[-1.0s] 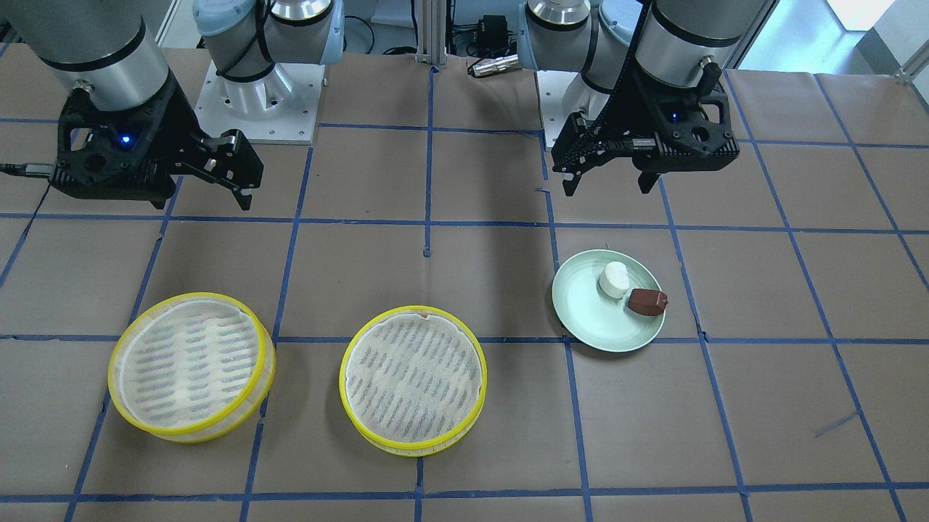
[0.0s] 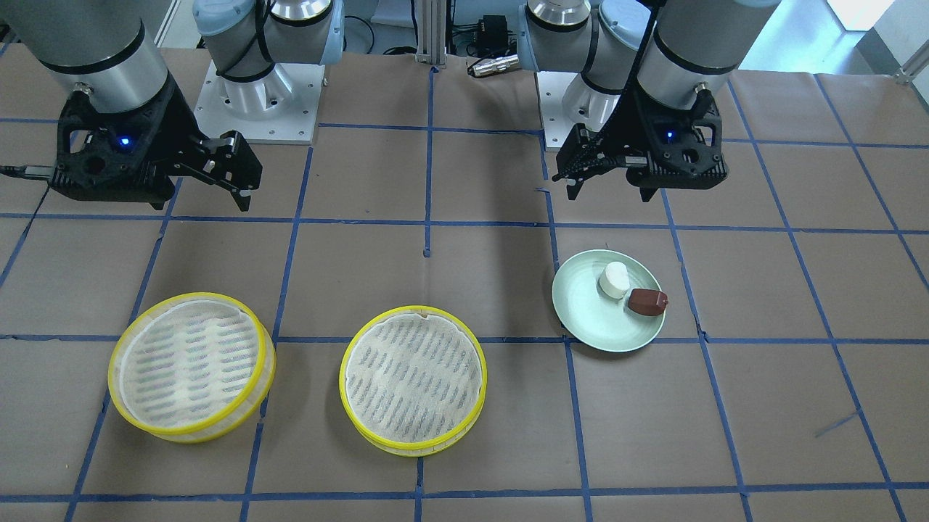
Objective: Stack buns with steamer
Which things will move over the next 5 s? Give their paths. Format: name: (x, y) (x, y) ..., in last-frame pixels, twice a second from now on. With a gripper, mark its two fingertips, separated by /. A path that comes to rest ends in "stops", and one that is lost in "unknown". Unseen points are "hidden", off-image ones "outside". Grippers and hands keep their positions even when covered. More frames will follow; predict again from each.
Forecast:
white bun: (615, 278) (615, 278) (615, 278) (615, 278) hidden hidden (473, 326) hidden hidden (420, 393) hidden
yellow-rimmed steamer tray: (192, 367) (192, 367) (192, 367) (192, 367) (192, 367) (192, 367) (192, 368) (194, 371) (202, 374) (214, 376) (271, 371)
robot's left gripper: (643, 208)/(579, 207) (668, 254)/(613, 257) (657, 265)/(607, 268) (640, 277)/(595, 280) (614, 281)/(599, 282) (557, 305)/(551, 306) (462, 339)/(458, 339) (463, 347)/(437, 351) (481, 345)/(437, 351) (556, 348)/(506, 352) (667, 323)/(616, 322)
robot's right gripper: (239, 208)/(161, 207) (173, 234)/(95, 234) (146, 291)/(75, 293) (143, 326)/(80, 325) (143, 342)/(83, 340) (143, 356)/(84, 354) (146, 363)/(106, 361) (131, 364)/(121, 364) (111, 368)/(106, 368) (109, 362)/(104, 362) (242, 343)/(237, 342)

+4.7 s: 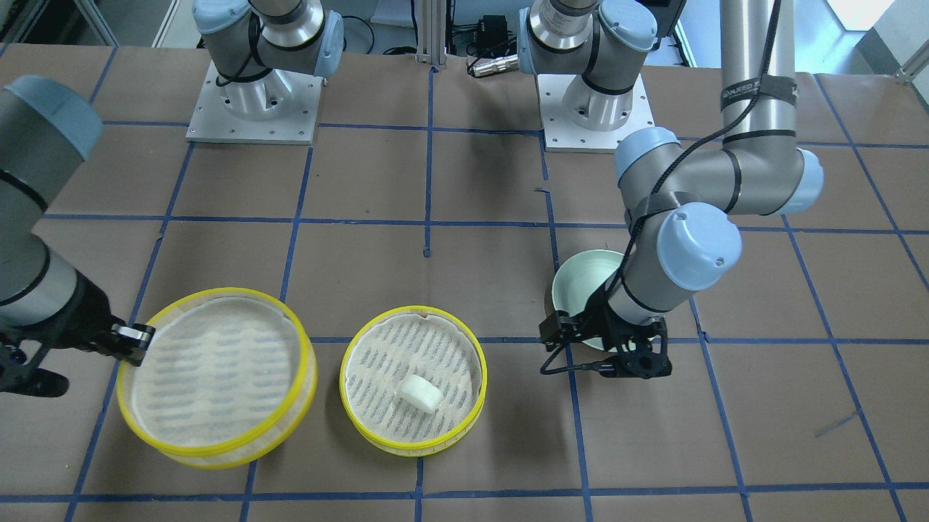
brown bun: hidden hidden (647, 302) (624, 306) (580, 315) (536, 325) (493, 347) (450, 370) (432, 378) stops
yellow-rimmed steamer tray: (218, 377) (296, 369) (374, 361) (411, 358) (413, 360) stops
robot's left gripper: (597, 345)/(546, 346) (675, 313)/(625, 311) (667, 306)/(628, 304) (649, 309)/(642, 308) (608, 318)/(602, 319) (524, 332)/(520, 336) (487, 340)/(483, 344) (498, 330)/(476, 354) (522, 324)/(491, 353) (622, 257)/(569, 270) (649, 180)/(584, 190)
robot's right gripper: (142, 358)/(136, 358) (280, 336)/(275, 334) (332, 329)/(327, 327) (344, 329)/(339, 328) (345, 333)/(340, 331) (345, 338)/(341, 337) (348, 338)/(338, 335) (344, 341)/(318, 334) (288, 293)/(236, 286) (257, 189)/(189, 189) (256, 162)/(177, 168)

